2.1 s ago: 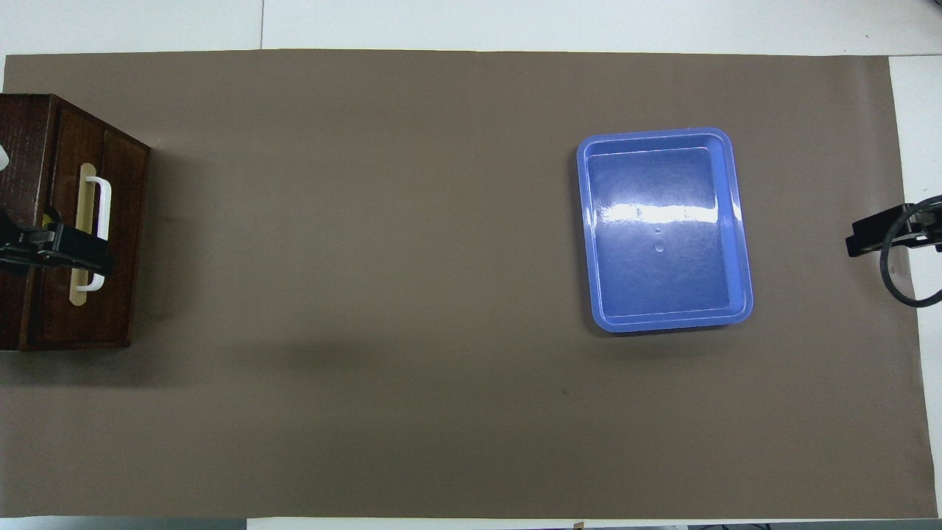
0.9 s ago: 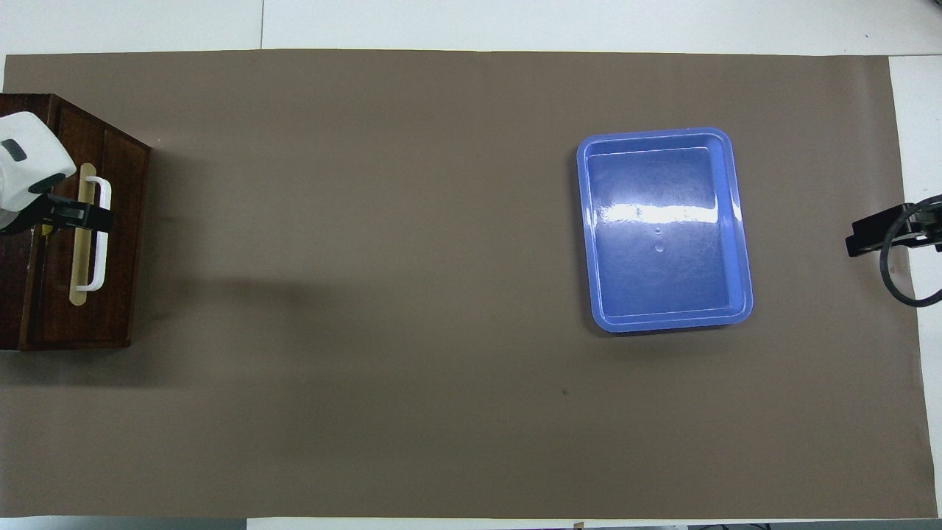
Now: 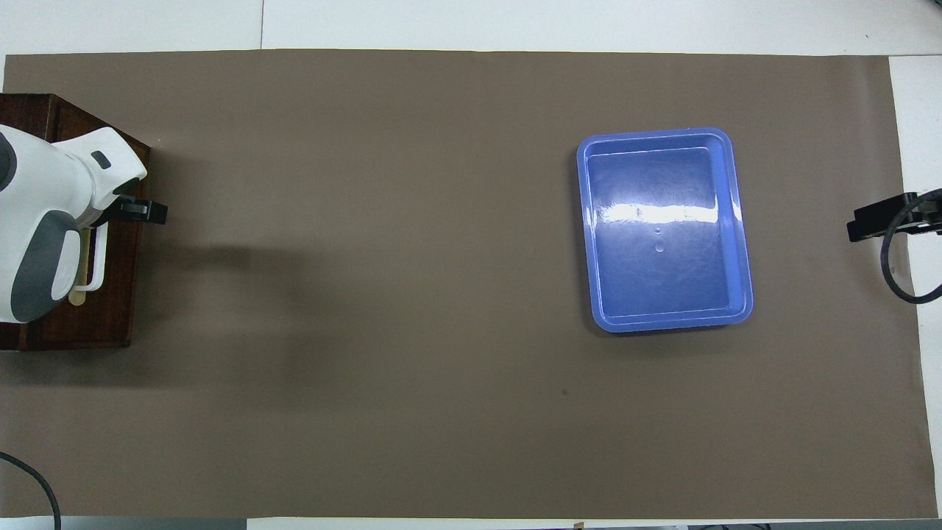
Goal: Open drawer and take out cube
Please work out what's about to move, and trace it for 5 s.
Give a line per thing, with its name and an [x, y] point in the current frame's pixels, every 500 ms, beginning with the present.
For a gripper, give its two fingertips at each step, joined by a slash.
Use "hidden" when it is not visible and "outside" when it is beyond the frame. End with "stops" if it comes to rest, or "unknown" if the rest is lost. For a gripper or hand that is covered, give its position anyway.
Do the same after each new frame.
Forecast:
wooden drawer with white handle: [68, 231] [76, 231] [99, 231] stops
yellow cube: hidden hidden hidden hidden [122, 237] [122, 237] [122, 237] [121, 236] [116, 233] [94, 202] [278, 233]
robot's left gripper: [147, 212]/[79, 202] [180, 212]/[114, 204] [253, 219]/[189, 214] [251, 218]/[183, 220] [111, 182]/[45, 220] [43, 187]/[21, 252] [85, 205]/[90, 266] [99, 210]/[105, 270] [100, 218]/[106, 252] [73, 183]/[78, 223] [255, 218]/[263, 256]
robot's right gripper: [936, 225]/[855, 231] [926, 232]/[846, 239] [921, 239]/[842, 246] [919, 241]/[840, 248] [920, 241]/[841, 248] [919, 240]/[840, 247] [916, 241]/[838, 248] [908, 244]/[830, 249] [838, 262]/[765, 248] [701, 276]/[644, 237] [571, 284]/[533, 231]

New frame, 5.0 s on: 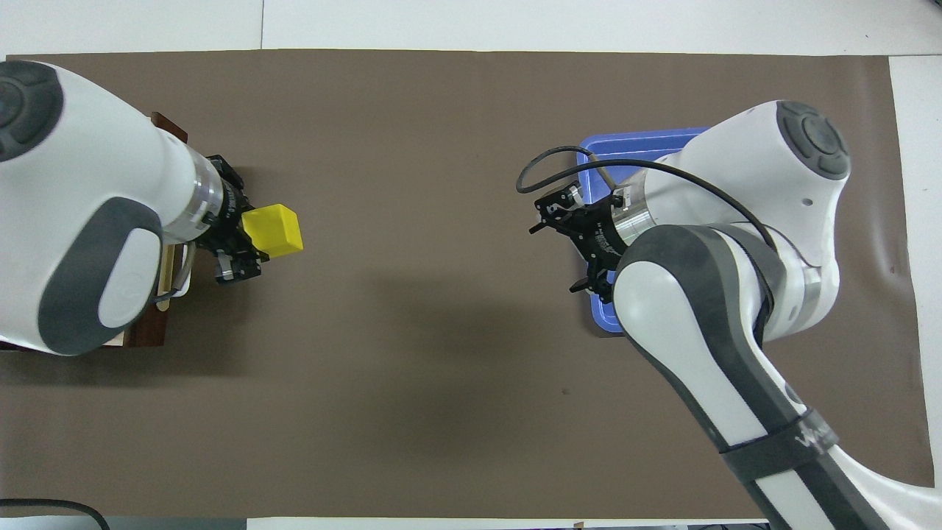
yellow cube: [272, 231] [355, 254] [388, 264] [393, 267] [399, 274] [399, 274] [406, 276] [407, 276] [407, 276] [405, 274] [415, 264]
robot's left gripper: [249, 215]/[256, 253] [345, 246]/[360, 282] [357, 251]/[373, 285] [366, 256]/[381, 290] [371, 262]/[384, 297] [373, 263]/[385, 298] [378, 265]/[390, 300] [378, 265]/[390, 300] [378, 264]/[390, 299] [374, 261]/[387, 299] [224, 199]/[233, 264]
robot's right gripper: [577, 283]/[539, 230] [489, 295]/[469, 239] [443, 297]/[429, 239] [414, 290]/[402, 231] [403, 300]/[390, 241] [403, 306]/[388, 247] [410, 305]/[394, 244] [413, 308]/[396, 248] [406, 298]/[396, 262] [406, 296]/[395, 261] [416, 289]/[406, 253]

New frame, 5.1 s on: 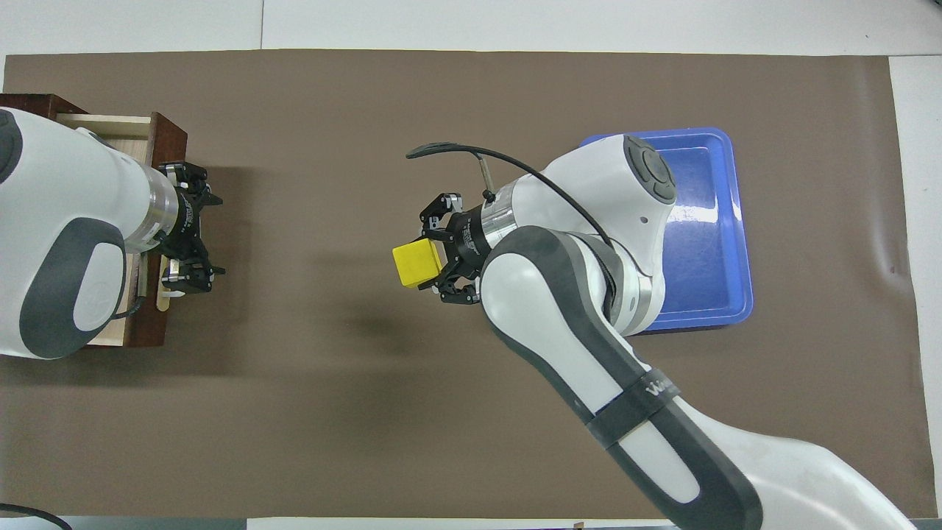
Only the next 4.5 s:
wooden drawer with white handle: [106, 231] [94, 231] [67, 232] stops
yellow cube: [418, 262] [599, 200] [676, 225] [654, 250] [627, 259] stops
robot's left gripper: [210, 203]/[213, 267] [153, 197]/[145, 257] [60, 195]/[50, 257] [47, 187]/[21, 251] [89, 237]/[15, 282] [117, 270]/[38, 293] [106, 275]/[24, 289] [104, 276]/[22, 289] [102, 271]/[20, 285] [102, 267]/[20, 279]
robot's right gripper: [423, 283]/[413, 247] [615, 207]/[610, 171] [669, 245]/[663, 214] [648, 269]/[643, 240] [621, 277]/[616, 248] [630, 286]/[622, 237] [647, 258]/[635, 205] [755, 235]/[703, 198] [845, 196]/[774, 202] [895, 213]/[814, 227]

